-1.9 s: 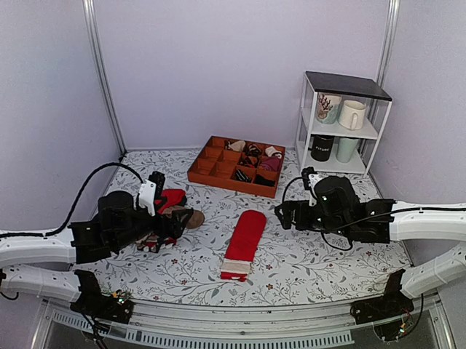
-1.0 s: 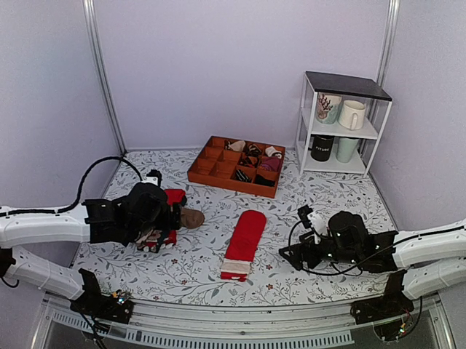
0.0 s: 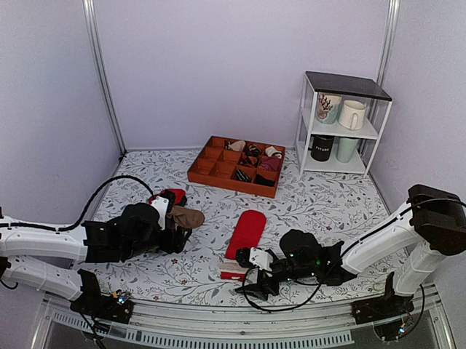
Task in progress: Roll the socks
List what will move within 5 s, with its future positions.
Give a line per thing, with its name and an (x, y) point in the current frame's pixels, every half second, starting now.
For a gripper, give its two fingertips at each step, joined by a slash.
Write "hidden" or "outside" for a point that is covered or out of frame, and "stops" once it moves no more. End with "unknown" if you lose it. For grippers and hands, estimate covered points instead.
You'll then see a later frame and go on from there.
red sock pair with cream cuff: (244, 245) (244, 245) (245, 247) (245, 246) (246, 246) (247, 248) (245, 250) (240, 254) stops
robot's left gripper: (171, 223)/(191, 231) (176, 224)/(198, 234) (191, 235)/(207, 249) (211, 254)/(218, 274) (235, 269)/(237, 293) (236, 268)/(239, 289) (237, 280)/(237, 280) (235, 285)/(235, 285) (234, 289)/(235, 289) (236, 289)/(236, 289) (218, 270)/(220, 276)
robot's right gripper: (236, 291)/(239, 266) (237, 292)/(239, 272) (239, 281)/(240, 277) (243, 276)/(244, 274) (244, 277)/(245, 276) (246, 280)/(246, 279) (247, 282)/(248, 281) (255, 274)/(256, 262) (246, 298)/(245, 282) (243, 291)/(244, 288) (242, 287)/(242, 286)

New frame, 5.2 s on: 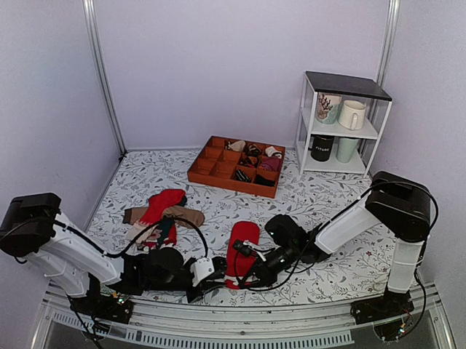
robot's left gripper: (224, 277)/(226, 284) (232, 277)/(235, 292) (237, 286)/(237, 287) (237, 287)/(237, 287) (239, 289)/(239, 289) (239, 289)/(239, 290) (220, 278)/(228, 292) (216, 275)/(223, 294) (214, 258)/(230, 290) (210, 259)/(224, 292) (218, 277)/(222, 300)
robot's right gripper: (241, 285)/(242, 284) (244, 287)/(245, 286) (245, 288)/(246, 288) (254, 267)/(256, 258) (252, 293)/(252, 281) (250, 288)/(250, 282) (240, 290)/(240, 289) stops

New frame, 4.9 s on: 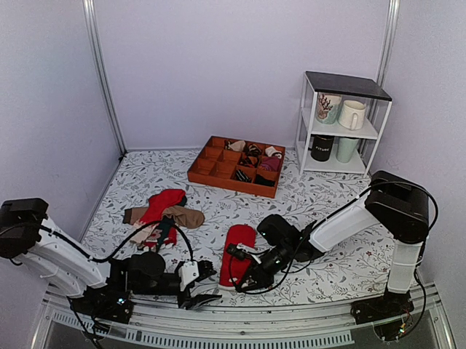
robot's left gripper: (216, 273)/(221, 297) (227, 273)/(230, 294) (227, 279)/(229, 291) (231, 284)/(231, 285) (234, 285)/(234, 286) (235, 287)/(235, 287) (235, 287)/(235, 288) (235, 288)/(235, 288) (235, 288)/(235, 288) (235, 286)/(236, 288) (216, 269)/(225, 293)
robot's right gripper: (240, 290)/(240, 289) (240, 290)/(241, 289) (240, 290)/(241, 290) (242, 291)/(242, 290) (261, 287)/(262, 275) (248, 290)/(248, 276) (247, 292)/(247, 281) (250, 290)/(250, 275) (248, 295)/(247, 282) (247, 292)/(248, 288) (243, 289)/(244, 287)

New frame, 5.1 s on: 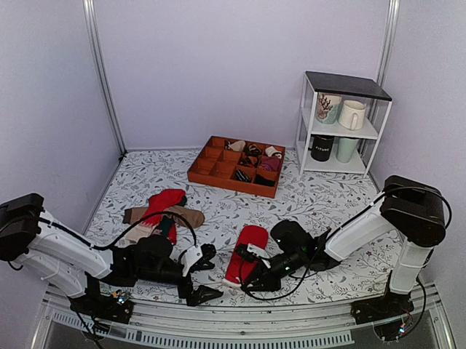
red sock pair with cream cuff: (246, 257) (245, 258) (245, 258) (245, 259) (242, 261) (242, 263) (242, 264) (241, 264) stops
robot's left gripper: (214, 267)/(222, 295) (231, 272)/(232, 299) (237, 281)/(236, 300) (238, 284)/(238, 291) (239, 290)/(239, 291) (240, 292)/(240, 292) (240, 293)/(240, 293) (238, 292)/(238, 293) (219, 282)/(221, 292) (220, 280)/(223, 296) (232, 283)/(234, 300)
robot's right gripper: (244, 288)/(245, 286) (247, 290)/(248, 289) (248, 290)/(248, 289) (249, 291)/(249, 290) (250, 291)/(251, 288) (260, 291)/(260, 277) (255, 297)/(255, 284) (249, 294)/(249, 290) stops

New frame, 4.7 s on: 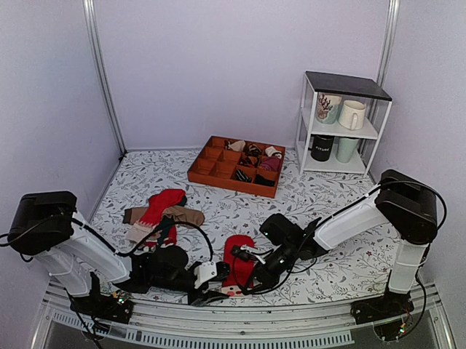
red sock pair with cream cuff: (237, 265) (238, 266) (239, 266) (240, 266) (240, 266) (241, 265) (241, 266) (240, 266) (240, 266) (235, 269) (229, 269)
robot's left gripper: (226, 280)/(228, 297) (232, 289)/(234, 302) (234, 290)/(235, 301) (233, 285)/(235, 304) (236, 294)/(236, 295) (237, 292)/(237, 293) (236, 294)/(236, 294) (236, 294)/(236, 294) (236, 295)/(236, 295) (229, 291)/(231, 295) (219, 274)/(221, 284)
robot's right gripper: (246, 293)/(246, 292) (247, 292)/(248, 292) (248, 293)/(249, 292) (248, 293)/(249, 293) (248, 294)/(249, 293) (254, 289)/(256, 284) (252, 297)/(252, 283) (251, 296)/(251, 283) (245, 301)/(244, 289) (240, 297)/(241, 294) (233, 295)/(233, 293)

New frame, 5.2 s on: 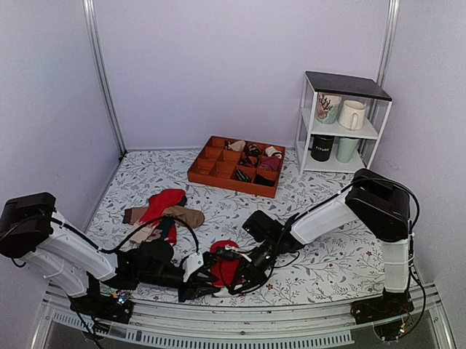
robot's left gripper: (218, 280)/(219, 290) (224, 289)/(225, 299) (228, 295)/(228, 296) (228, 300)/(228, 300) (227, 301)/(228, 302) (227, 302)/(228, 302) (227, 301)/(227, 302) (227, 301)/(227, 302) (227, 301)/(227, 302) (218, 284)/(222, 295) (213, 278)/(217, 294)
robot's right gripper: (234, 294)/(234, 293) (236, 295)/(236, 294) (238, 296)/(238, 294) (248, 295)/(247, 278) (240, 307)/(238, 289) (243, 304)/(241, 287) (242, 302)/(239, 284) (238, 306)/(234, 289) (237, 302)/(235, 296) (232, 296)/(232, 292) (231, 283)/(231, 281)

